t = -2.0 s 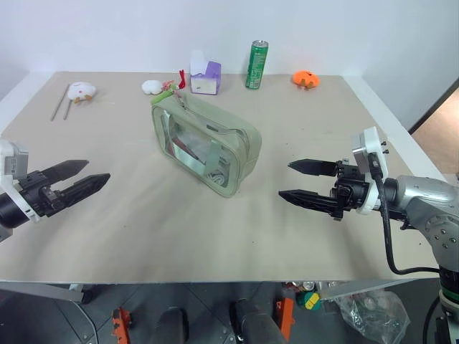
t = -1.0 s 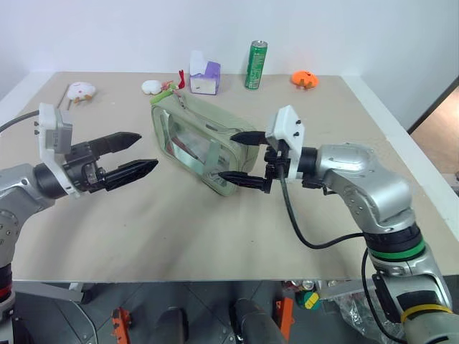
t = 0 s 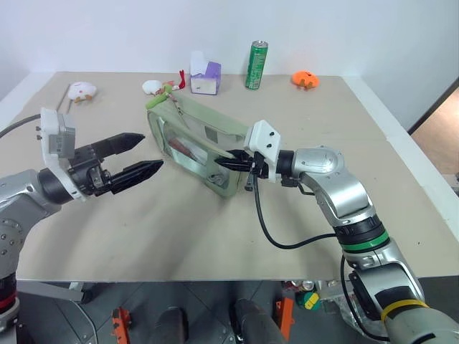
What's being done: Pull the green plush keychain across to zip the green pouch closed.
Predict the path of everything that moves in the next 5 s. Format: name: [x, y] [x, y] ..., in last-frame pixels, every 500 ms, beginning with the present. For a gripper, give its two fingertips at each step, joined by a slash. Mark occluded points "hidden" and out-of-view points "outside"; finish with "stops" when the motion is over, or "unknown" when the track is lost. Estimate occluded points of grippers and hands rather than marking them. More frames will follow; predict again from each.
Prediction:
green pouch with clear window: [202, 143] [219, 148] [202, 165] [191, 182] [194, 171] [198, 180] [200, 180] stops
green plush keychain: [159, 98] [169, 111] [135, 120] [118, 160] [123, 148] [129, 160] [132, 161] stops
left gripper: [145, 136]/[164, 162] [134, 124]/[153, 145] [108, 123]/[125, 134] [101, 122]/[117, 132] [102, 122]/[118, 131] [100, 123]/[116, 133] [92, 135]/[107, 145] [82, 149]/[98, 161] [90, 153]/[107, 166] [123, 164]/[137, 184] [124, 161]/[138, 178]
right gripper: [224, 152]/[214, 161] [257, 148]/[247, 157] [258, 145]/[242, 161] [241, 161]/[232, 173] [244, 155]/[234, 168] [247, 161]/[242, 177] [260, 153]/[259, 178] [280, 166]/[282, 190] [263, 168]/[259, 188] [265, 174]/[257, 183] [265, 175]/[257, 184]

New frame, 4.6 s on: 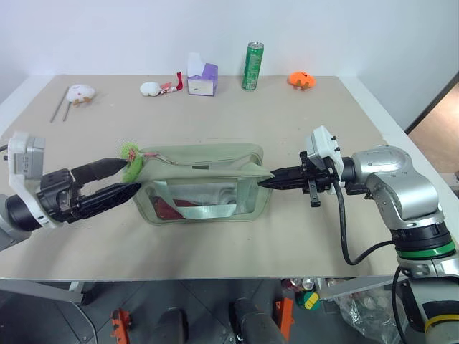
green plush keychain: [132, 163] [132, 164] [132, 165] [133, 163] [146, 153] [189, 153] [191, 153] [190, 152] [188, 151] [190, 150] [194, 149]
left gripper: [128, 162]/[141, 185] [123, 160]/[137, 176] [119, 159]/[133, 167] [124, 161]/[131, 164] [139, 150]/[141, 152] [175, 143]/[180, 148] [150, 135]/[166, 154] [123, 173]/[136, 188] [141, 176]/[145, 181] [147, 177]/[149, 180] [152, 177]/[154, 179]
right gripper: [265, 174]/[257, 183] [265, 175]/[257, 184] [265, 175]/[257, 185] [266, 177]/[258, 186] [266, 177]/[258, 186] [266, 177]/[257, 186] [266, 177]/[257, 186] [265, 177]/[257, 186] [265, 177]/[257, 186] [268, 148]/[263, 172] [282, 83]/[270, 123]

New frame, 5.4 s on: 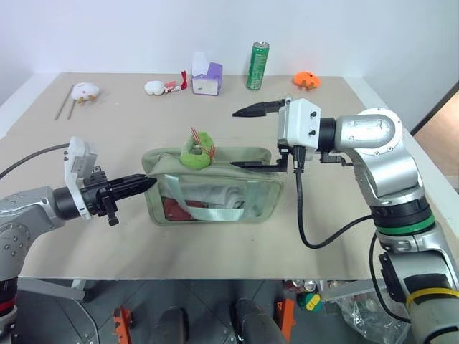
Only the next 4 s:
green pouch with clear window: [212, 185] [212, 185] [212, 185] [213, 184] [214, 184] [218, 184] stops
green plush keychain: [197, 150] [197, 150] [196, 150] [204, 145] [215, 140] [272, 150] [303, 185] [291, 195] [288, 196]
left gripper: [155, 178]/[157, 180] [156, 178]/[158, 181] [154, 178]/[156, 181] [155, 178]/[157, 180] [156, 177]/[158, 179] [159, 178]/[162, 180] [164, 178]/[166, 180] [163, 174]/[168, 180] [159, 168]/[169, 179]
right gripper: [232, 115]/[229, 163] [207, 125]/[213, 172] [195, 123]/[203, 170] [201, 127]/[207, 160] [213, 135]/[216, 149] [269, 149]/[271, 156] [298, 185]/[299, 191] [292, 181]/[289, 196] [301, 163]/[295, 191]

